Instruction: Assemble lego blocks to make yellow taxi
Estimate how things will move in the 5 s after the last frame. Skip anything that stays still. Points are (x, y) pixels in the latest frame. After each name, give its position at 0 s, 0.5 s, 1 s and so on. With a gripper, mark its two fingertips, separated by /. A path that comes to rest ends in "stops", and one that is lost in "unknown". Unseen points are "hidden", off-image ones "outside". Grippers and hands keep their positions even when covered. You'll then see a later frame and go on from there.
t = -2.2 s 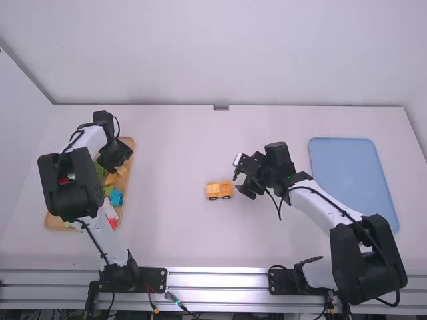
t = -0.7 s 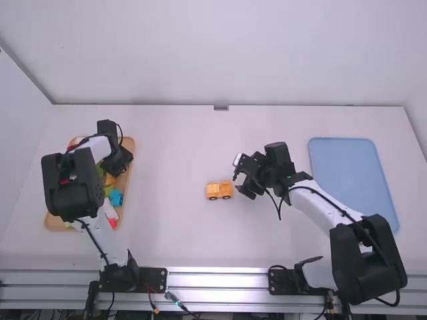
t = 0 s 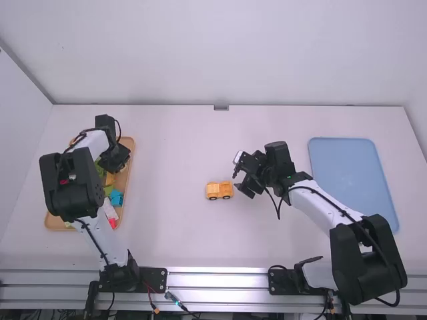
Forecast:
small yellow square brick: (121, 167) hidden hidden hidden hidden hidden hidden (248, 193) stops
robot's left gripper: (118, 169)/(123, 163) (125, 157)/(130, 152) (188, 149)/(195, 150) (230, 169)/(235, 175) (249, 185)/(251, 192) (250, 184)/(252, 192) (248, 183)/(250, 198) (242, 172)/(248, 196) (215, 148)/(224, 172) (204, 133)/(214, 155) (212, 156)/(212, 181)
robot's right gripper: (235, 184)/(247, 160) (236, 175)/(253, 152) (251, 169)/(277, 154) (271, 184)/(302, 172) (280, 186)/(313, 177) (279, 186)/(311, 176) (279, 187)/(311, 176) (279, 184)/(311, 174) (276, 177)/(308, 165) (269, 170)/(297, 157) (245, 191)/(256, 166)

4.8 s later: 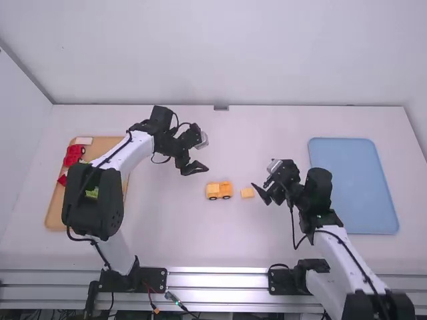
small yellow square brick: (248, 193) (248, 193) (248, 193) (247, 193) (247, 192) (245, 191) (238, 186) (236, 186) (235, 184) (234, 184) (230, 186)
robot's left gripper: (206, 147)/(208, 171) (214, 161)/(214, 186) (213, 163)/(215, 187) (213, 164)/(215, 188) (213, 164)/(215, 188) (215, 171)/(215, 196) (220, 180)/(221, 205) (222, 181)/(224, 204) (222, 180)/(222, 203) stops
robot's right gripper: (251, 185)/(268, 161) (244, 202)/(246, 177) (244, 201)/(243, 182) (244, 200)/(244, 186) (247, 197)/(247, 189) (247, 194)/(247, 187) (238, 189)/(238, 182) (235, 191)/(235, 184) (235, 189)/(235, 182) (235, 185)/(236, 178) (226, 189)/(227, 182)

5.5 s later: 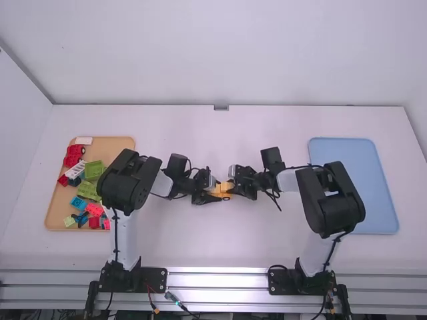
robot's right gripper: (227, 190)/(227, 183) (228, 193)/(228, 186) (226, 193)/(226, 186) (222, 199)/(221, 184) (227, 190)/(227, 179) (227, 190)/(227, 190) (228, 188)/(228, 188) (222, 193)/(222, 193) (226, 188)/(226, 188) (224, 188)/(224, 188) (227, 187)/(227, 187)

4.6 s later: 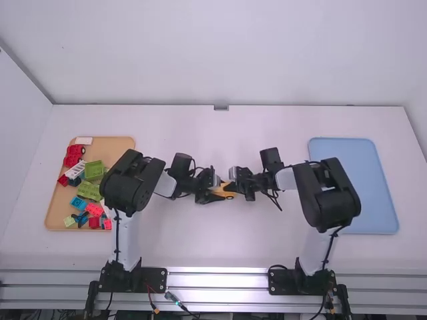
robot's left gripper: (224, 184)/(225, 198) (224, 184)/(225, 198) (225, 184)/(225, 198) (223, 184)/(224, 197) (225, 185)/(225, 198) (225, 185)/(225, 198) (224, 180)/(224, 203) (201, 169)/(207, 190) (151, 156)/(170, 169) (102, 180)/(128, 172) (94, 175)/(115, 171)
robot's right gripper: (224, 189)/(224, 189) (227, 186)/(227, 186) (227, 187)/(227, 187) (225, 186)/(225, 186) (237, 173)/(239, 163) (247, 176)/(262, 159) (255, 174)/(275, 162) (256, 174)/(276, 161) (255, 166)/(275, 153) (254, 151)/(276, 139) (254, 150)/(276, 138)

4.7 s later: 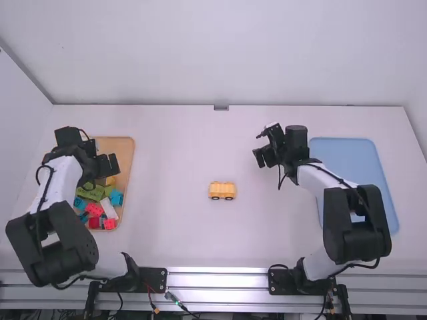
yellow curved roof brick: (110, 177) (110, 177) (110, 177) (110, 177) (110, 177) (109, 177) (109, 177) (109, 177) (109, 176) hidden (180, 149)
robot's left gripper: (90, 177)/(117, 168) (99, 178)/(117, 173) (104, 182)/(118, 179) (107, 183)/(118, 181) (107, 181)/(116, 179) (109, 180)/(114, 179) (107, 182)/(118, 180) (110, 183)/(115, 182) (109, 179)/(114, 178) (108, 148)/(113, 147) (179, 149)/(184, 152)
robot's right gripper: (254, 150)/(276, 139) (254, 149)/(276, 137) (254, 149)/(276, 137) (254, 149)/(276, 137) (254, 148)/(276, 136) (254, 148)/(276, 136) (254, 149)/(276, 137) (254, 149)/(276, 137) (253, 149)/(275, 137) (237, 149)/(253, 132) (224, 150)/(237, 133)

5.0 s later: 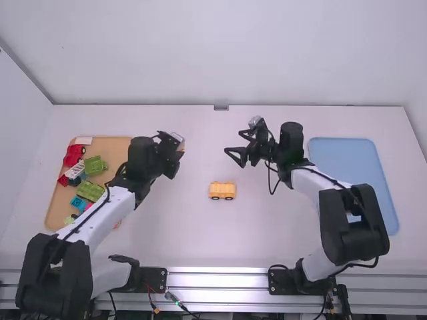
yellow curved roof brick: (180, 149) (204, 153) (211, 153) (218, 153) (223, 153) (224, 153) (232, 161) (243, 174) (253, 186) (258, 195) (256, 196)
robot's left gripper: (179, 149)/(184, 152) (204, 152)/(208, 156) (218, 154)/(222, 158) (222, 156)/(226, 160) (223, 155)/(227, 158) (216, 150)/(234, 168) (201, 154)/(221, 169) (165, 153)/(186, 160) (165, 149)/(185, 157) (164, 148)/(184, 157) (168, 151)/(186, 162)
robot's right gripper: (224, 150)/(237, 133) (217, 157)/(232, 144) (219, 153)/(232, 143) (218, 153)/(227, 145) (220, 150)/(225, 147) (221, 149)/(226, 146) (228, 157)/(234, 155) (245, 167)/(250, 162) (256, 190)/(257, 184) (250, 199)/(251, 187) (246, 196)/(251, 173)

